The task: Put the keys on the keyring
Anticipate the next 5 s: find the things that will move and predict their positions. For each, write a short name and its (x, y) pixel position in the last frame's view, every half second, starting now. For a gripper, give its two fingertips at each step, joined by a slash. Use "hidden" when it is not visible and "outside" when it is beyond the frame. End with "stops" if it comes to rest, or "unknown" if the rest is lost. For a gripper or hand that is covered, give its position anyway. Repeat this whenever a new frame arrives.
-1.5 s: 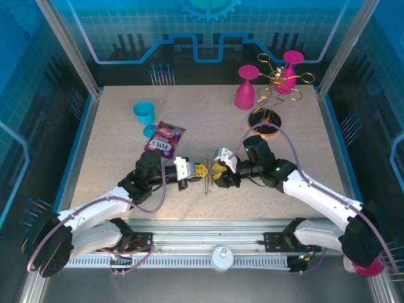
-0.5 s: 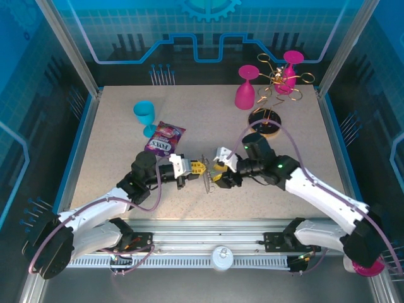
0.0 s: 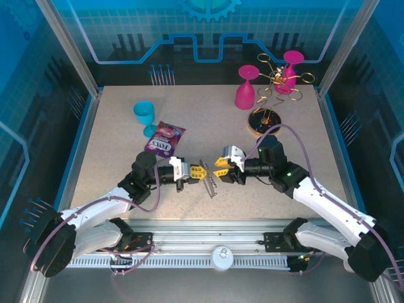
robot's right gripper: (215, 173)/(216, 165) (209, 175)/(209, 170) (208, 173)/(208, 173) (208, 171)/(208, 171) (213, 170)/(214, 162) (209, 173)/(210, 166) (207, 173)/(207, 170) stops

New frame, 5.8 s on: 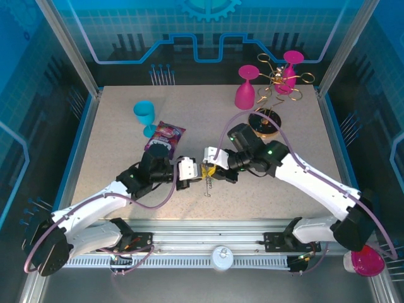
metal keyring holder plate: (207, 177) (206, 175) (205, 173) (201, 169) (202, 167) (207, 168) (210, 168) (208, 170) (204, 175) (202, 180) (204, 183)
key with green tag: (207, 170) (209, 169) (210, 167) (210, 168) (211, 166) (214, 164) (215, 160) (213, 162) hidden hidden hidden
key with red tag: hidden hidden hidden hidden hidden hidden (200, 168) (194, 170) (191, 172) (194, 171) (197, 170)
robot's left gripper: (206, 173)/(206, 173) (206, 166)/(206, 167) (206, 165)/(206, 165) (207, 162)/(207, 163) (206, 160)/(206, 160) (205, 161)/(205, 161) (205, 163)/(205, 163) (201, 167)/(201, 167) (177, 142)/(177, 142) (155, 139)/(157, 139) (136, 143)/(155, 144)
robot's right gripper: (210, 174)/(210, 172) (214, 179)/(216, 169) (211, 173)/(212, 166) (202, 175)/(203, 175) (209, 172)/(209, 171) (216, 167)/(216, 166) (217, 162)/(217, 162) (219, 159)/(219, 159) (205, 169)/(205, 169) (216, 179)/(216, 179) (230, 183)/(233, 173)

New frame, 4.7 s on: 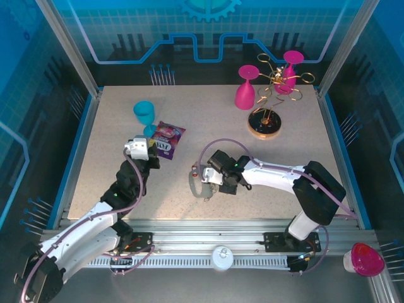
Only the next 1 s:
robot's left gripper: (148, 140)/(151, 140) (130, 145)/(154, 145) (135, 147)/(157, 150)
robot's right gripper: (225, 183)/(225, 183) (245, 159)/(253, 152) (257, 155)/(267, 150)

